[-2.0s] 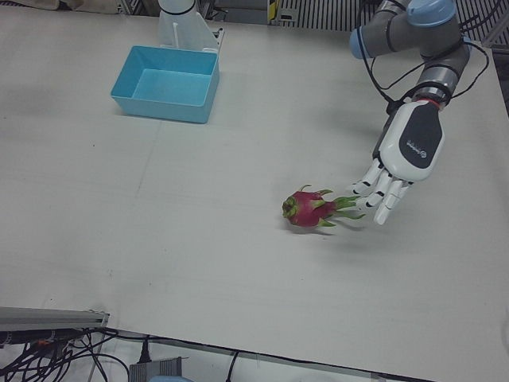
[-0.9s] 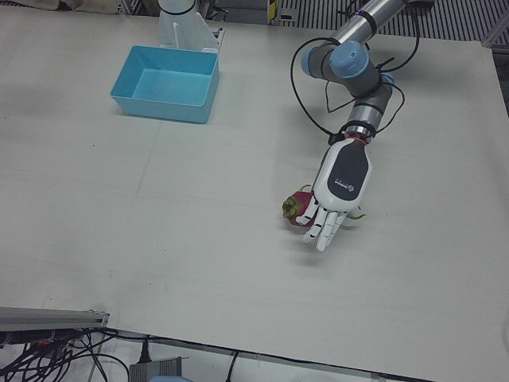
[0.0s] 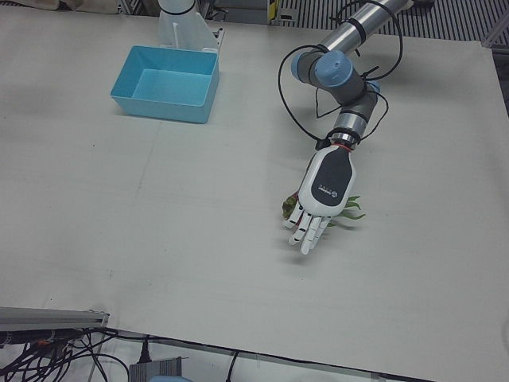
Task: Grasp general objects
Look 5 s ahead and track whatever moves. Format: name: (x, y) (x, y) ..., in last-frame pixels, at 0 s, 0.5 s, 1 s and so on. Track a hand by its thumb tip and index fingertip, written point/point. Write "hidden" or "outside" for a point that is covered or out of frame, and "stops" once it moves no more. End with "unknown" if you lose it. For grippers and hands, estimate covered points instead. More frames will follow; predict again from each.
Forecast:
pink dragon fruit with green leaves: (313, 209) (313, 209) (313, 210) (313, 210) (313, 211) (313, 212) (311, 212) (310, 212) (308, 211) (306, 199) (304, 188)
white five-fingered robot hand: (320, 218)/(311, 248) (314, 220)/(305, 250) (315, 222)/(306, 252) (316, 223)/(307, 254) (315, 223)/(307, 255) (314, 222)/(306, 256) (315, 220)/(308, 248) (315, 217)/(309, 239) (313, 216)/(306, 236) (310, 208)/(300, 228) (307, 200)/(294, 219)

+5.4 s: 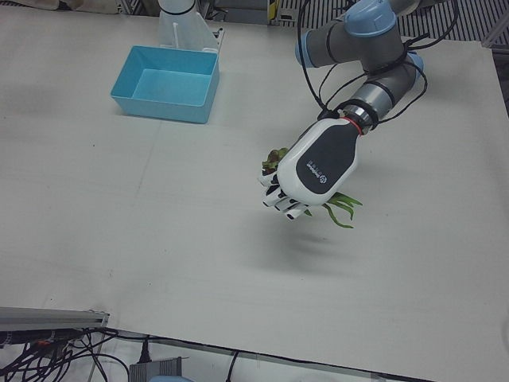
pink dragon fruit with green leaves: (303, 180) (273, 149) (242, 118) (215, 91) (188, 65) (171, 45) (166, 37) (164, 32) (162, 27) (171, 53) (178, 78)
white five-fingered robot hand: (305, 195)/(289, 213) (271, 165)/(248, 180) (238, 136)/(206, 146) (209, 108)/(179, 113) (181, 80)/(153, 80) (163, 59)/(136, 56) (156, 50)/(128, 44) (152, 44)/(122, 34) (148, 38)/(116, 24) (153, 38)/(116, 21) (159, 42)/(117, 23)

